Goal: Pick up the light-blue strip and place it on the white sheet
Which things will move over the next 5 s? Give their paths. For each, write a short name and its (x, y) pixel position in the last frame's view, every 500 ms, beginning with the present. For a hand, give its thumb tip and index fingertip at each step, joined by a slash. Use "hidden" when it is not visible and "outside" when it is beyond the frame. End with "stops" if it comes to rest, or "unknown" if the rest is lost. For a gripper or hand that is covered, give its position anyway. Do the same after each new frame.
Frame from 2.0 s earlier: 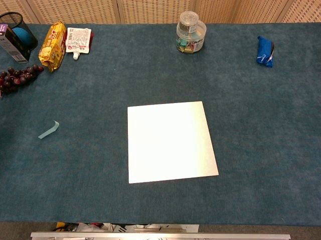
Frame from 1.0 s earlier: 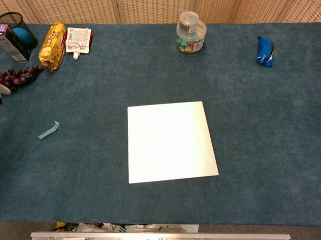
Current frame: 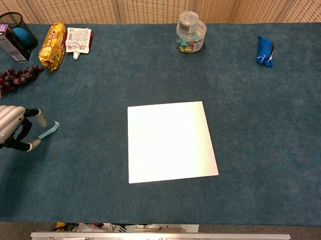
light-blue strip: (50, 131) (50, 131) (50, 131) (50, 131) (50, 131) (50, 131) (50, 130) (54, 128) (79, 121) (118, 125) (135, 126)
silver five-fingered robot hand: (39, 142)/(44, 125) (45, 139)/(48, 126) (47, 137)/(47, 126) (49, 138)/(47, 129) (50, 135)/(47, 130) (49, 133)/(48, 130) (48, 133)/(49, 129) (50, 130)/(52, 128) (75, 122)/(77, 120) (113, 125)/(116, 124) (130, 125)/(133, 123)

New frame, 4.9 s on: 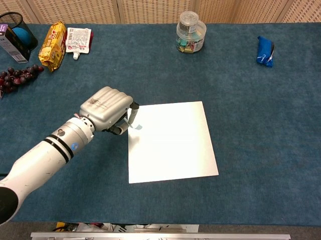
light-blue strip: (132, 125) (145, 127) (150, 128) stops
silver five-fingered robot hand: (127, 125)/(130, 123) (140, 127)/(143, 125) (145, 127)/(148, 125) (144, 132)/(151, 127) (144, 139)/(151, 133) (144, 142)/(151, 138) (143, 144)/(151, 141) (144, 145)/(151, 142) (145, 145)/(151, 142) stops

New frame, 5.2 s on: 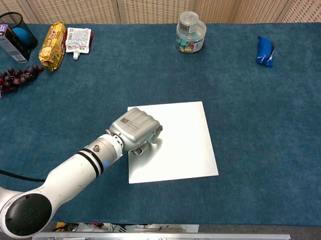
silver five-fingered robot hand: (147, 145)/(153, 142) (146, 143)/(152, 138) (144, 142)/(151, 137) (144, 140)/(150, 137) (147, 141)/(152, 136) (148, 141)/(153, 136) (147, 139)/(153, 134) (125, 119)/(133, 111) (69, 89)/(77, 74) (0, 74)/(5, 53) outside

